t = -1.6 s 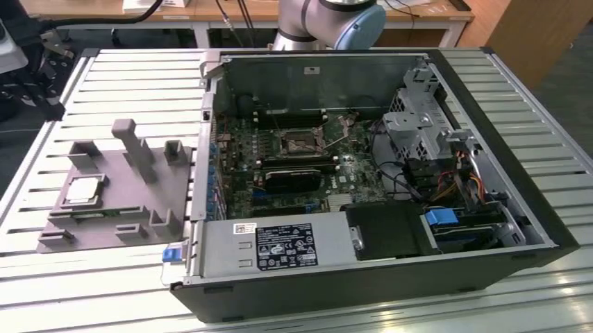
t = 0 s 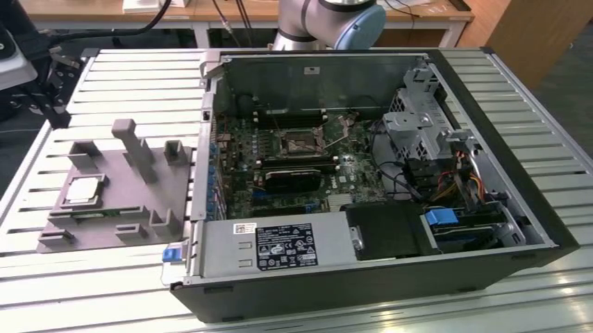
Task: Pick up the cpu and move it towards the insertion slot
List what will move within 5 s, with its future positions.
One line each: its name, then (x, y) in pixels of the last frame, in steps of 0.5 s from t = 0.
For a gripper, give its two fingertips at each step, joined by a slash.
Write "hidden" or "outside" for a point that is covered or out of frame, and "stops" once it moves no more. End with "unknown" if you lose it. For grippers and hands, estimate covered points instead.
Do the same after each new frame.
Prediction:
black two-finger gripper: (57, 128)/(65, 127) (60, 130)/(67, 130) (62, 133)/(69, 132) (64, 136)/(71, 135) (66, 139)/(73, 138) (69, 143)/(76, 142) (72, 147)/(79, 146) (73, 150)/(80, 150) (72, 154)/(79, 153) (70, 158)/(78, 157) (70, 161)/(78, 161)

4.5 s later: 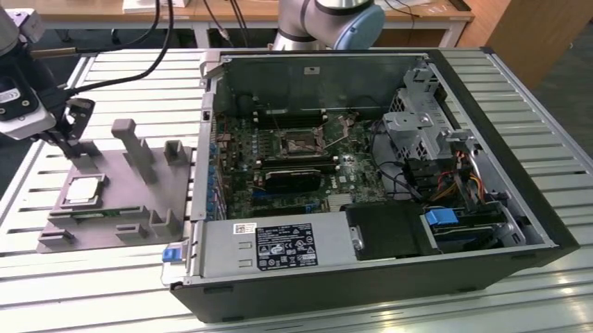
black two-finger gripper: (70, 158)/(78, 157) (70, 161)/(78, 161) (70, 165)/(78, 164) (70, 168)/(78, 167) (70, 171)/(78, 170) (71, 174)/(78, 173) (72, 178)/(79, 177) (72, 182)/(80, 181) (72, 186)/(80, 185) (73, 189)/(80, 188) (74, 192)/(82, 191)

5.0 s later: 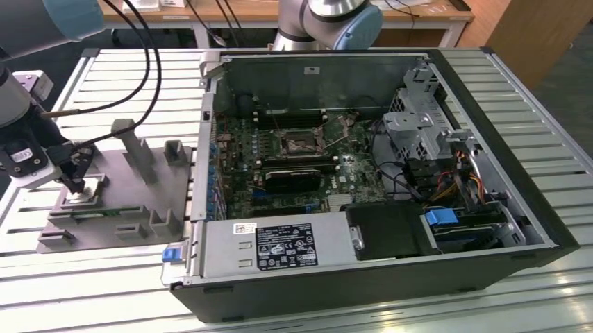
black two-finger gripper: (74, 192)/(82, 191) (74, 192)/(82, 191) (71, 192)/(84, 191) (66, 192)/(89, 191) (64, 193)/(92, 191) (61, 194)/(96, 191) (59, 195)/(99, 191) stops

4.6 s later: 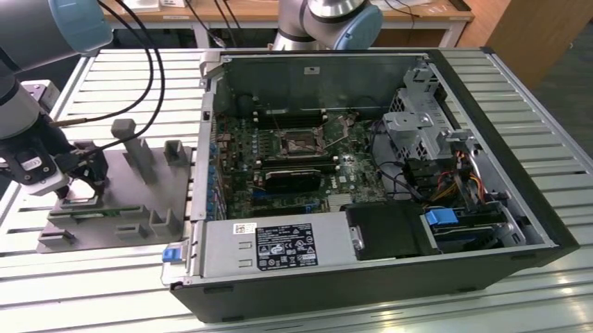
square silver CPU: (82, 190) (82, 190) (82, 190) (82, 190) (82, 189) (79, 187) (77, 184) (74, 181) (71, 178) (66, 174) (61, 169)
black two-finger gripper: (62, 198)/(101, 193) (63, 198)/(100, 193) (64, 197)/(100, 193) (64, 197)/(99, 193) (64, 197)/(98, 193) (62, 194)/(95, 190) (59, 191)/(93, 188) (57, 189)/(91, 185) (54, 186)/(88, 182) (49, 181)/(84, 178) (44, 177)/(80, 174)

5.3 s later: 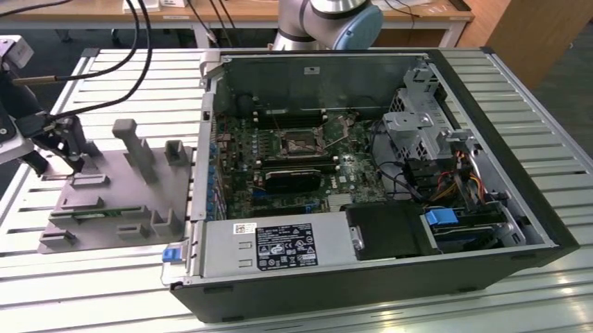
square silver CPU: (58, 166) (53, 160) (48, 155) (43, 150) (37, 145) (31, 138) (24, 132) (18, 125) (13, 117) (8, 109) (3, 100)
black two-finger gripper: (42, 174)/(78, 171) (36, 168)/(73, 165) (30, 163)/(69, 160) (25, 157)/(64, 154) (19, 151)/(59, 148) (13, 144)/(53, 142) (6, 138)/(48, 135) (3, 130)/(42, 128) (2, 121)/(34, 118) (1, 112)/(27, 109) (0, 103)/(20, 99)

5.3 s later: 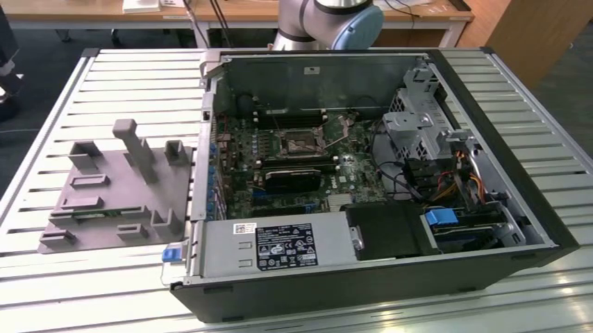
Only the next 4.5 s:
square silver CPU: (0, 95) hidden hidden hidden hidden hidden (19, 74) (34, 74) (49, 73) (57, 73)
black two-finger gripper: (0, 97)/(16, 93) (0, 88)/(7, 84) (0, 82)/(3, 79) (0, 81)/(9, 78) (0, 80)/(19, 78) (0, 80)/(32, 78) (2, 80)/(46, 78) (16, 80)/(62, 78) (30, 80)/(76, 77) (38, 80)/(84, 77)

